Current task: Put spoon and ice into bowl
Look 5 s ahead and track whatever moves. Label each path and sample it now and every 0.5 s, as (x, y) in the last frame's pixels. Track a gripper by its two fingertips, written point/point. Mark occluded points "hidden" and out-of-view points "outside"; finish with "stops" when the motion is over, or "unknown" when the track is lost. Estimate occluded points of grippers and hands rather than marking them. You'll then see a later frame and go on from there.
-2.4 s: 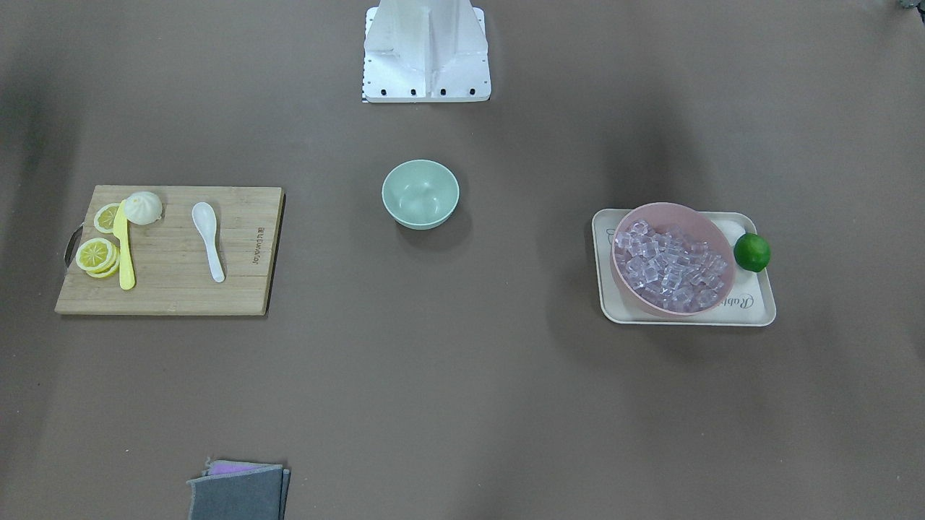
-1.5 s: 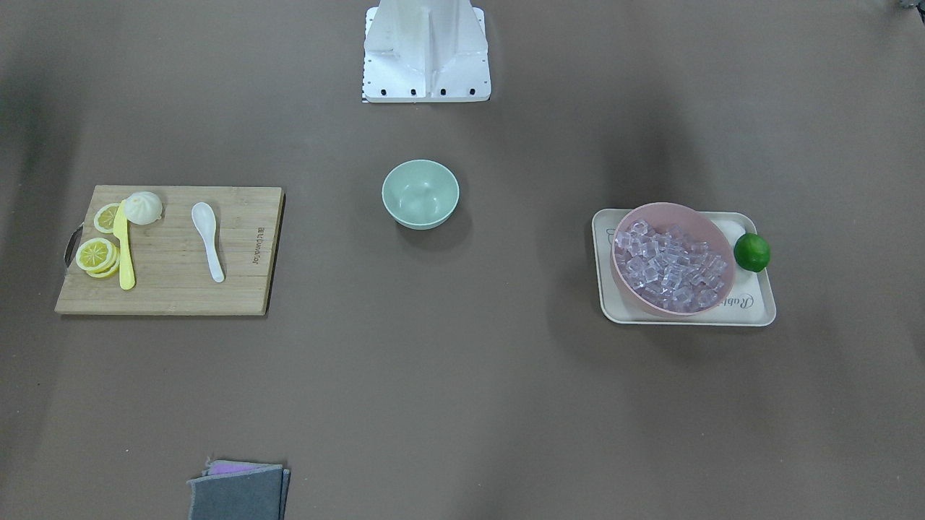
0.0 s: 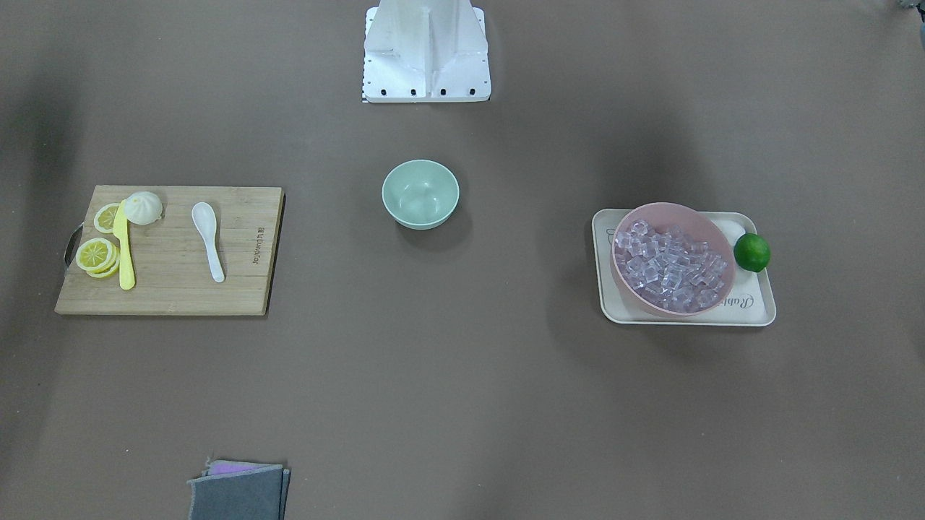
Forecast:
robot's left gripper: outside outside (907, 252)/(846, 222) (798, 261)/(745, 231) (718, 250)/(668, 225) (696, 258)/(646, 239) (697, 259)/(647, 243) (693, 258)/(643, 241) (689, 257)/(641, 240) (687, 258)/(640, 242) (680, 259)/(642, 245)

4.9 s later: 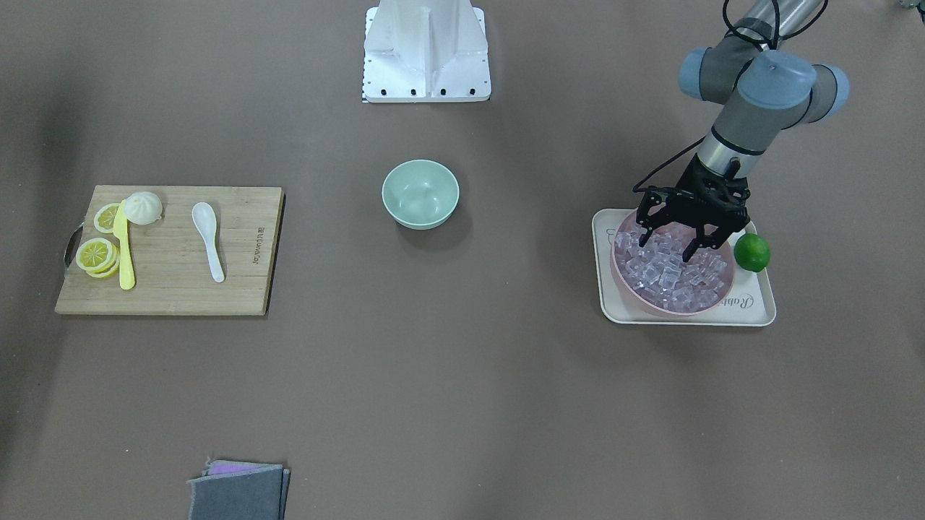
robot's left gripper: (682, 258)/(641, 244) (676, 258)/(642, 247) (672, 257)/(643, 247) (665, 255)/(647, 248) (669, 254)/(641, 243) (670, 256)/(643, 245) (675, 274)/(647, 264) (680, 290)/(651, 280) stops

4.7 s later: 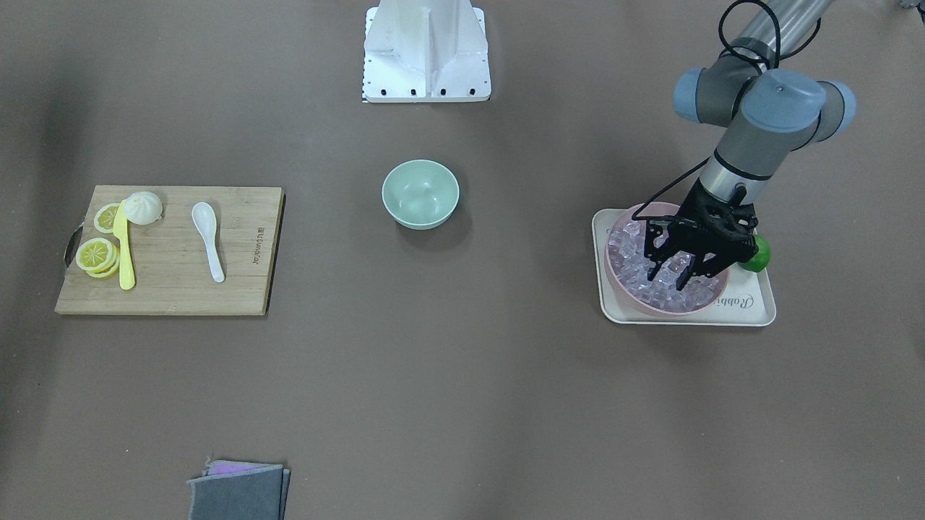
clear ice cube: (668, 276) (668, 278) (655, 270) (633, 256) (606, 240) (532, 214) (457, 188) (428, 190) (429, 211) stops
robot's left gripper: (677, 287)/(650, 278) (678, 285)/(653, 277) (672, 282)/(658, 277) (659, 265)/(647, 260) (606, 241)/(594, 236) (499, 210)/(488, 205) (442, 183)/(431, 178) (430, 180)/(412, 171) (471, 188)/(425, 163) (658, 239)/(605, 212) outside/(867, 222)
robot's right gripper: outside outside outside outside outside outside outside outside outside outside (79, 216)/(13, 221)

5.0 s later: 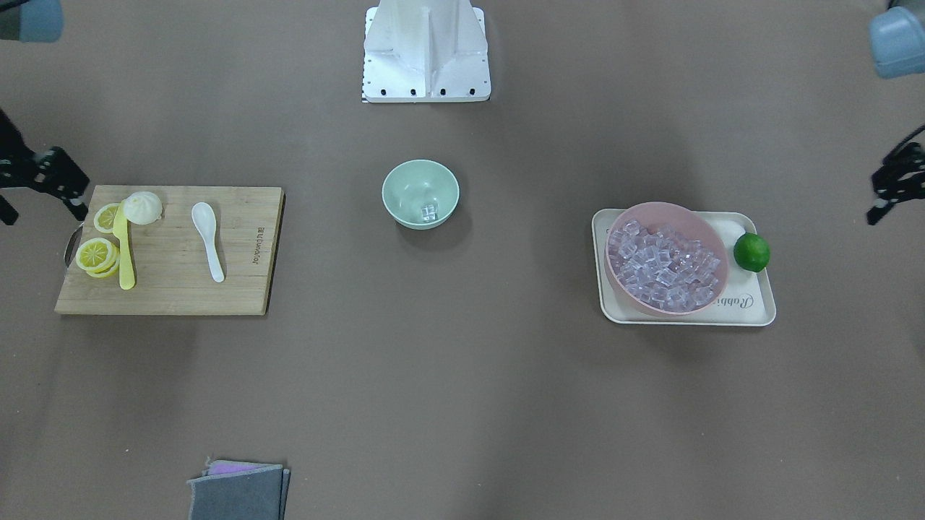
white spoon: (208, 237) (208, 237) (208, 237) (208, 237) (208, 237) (210, 238) (239, 234) (303, 220) (361, 203) (395, 179) (401, 194)
robot's left gripper: outside/(869, 222) outside stops
robot's right gripper: (81, 217)/(15, 221) (206, 238)/(146, 245) (243, 240)/(191, 251) (240, 250)/(192, 262) (229, 260)/(200, 268) (218, 263)/(206, 265) (236, 264)/(226, 265) (288, 258)/(280, 255) (352, 222)/(345, 217) (381, 197)/(374, 192) (392, 197)/(382, 190)

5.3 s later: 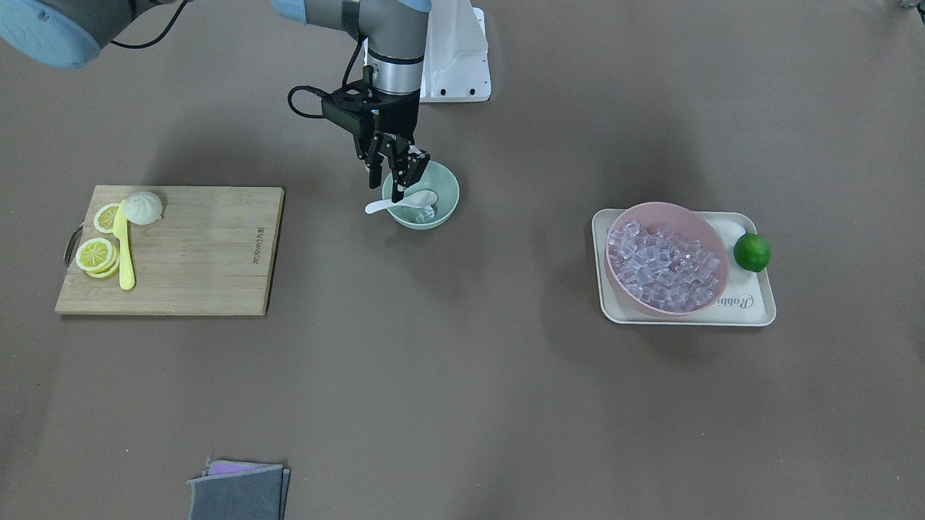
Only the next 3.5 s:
robot's right gripper: (395, 201)/(377, 190) (380, 211)/(333, 191) (264, 240)/(201, 226) (71, 241)/outside outside outside stops

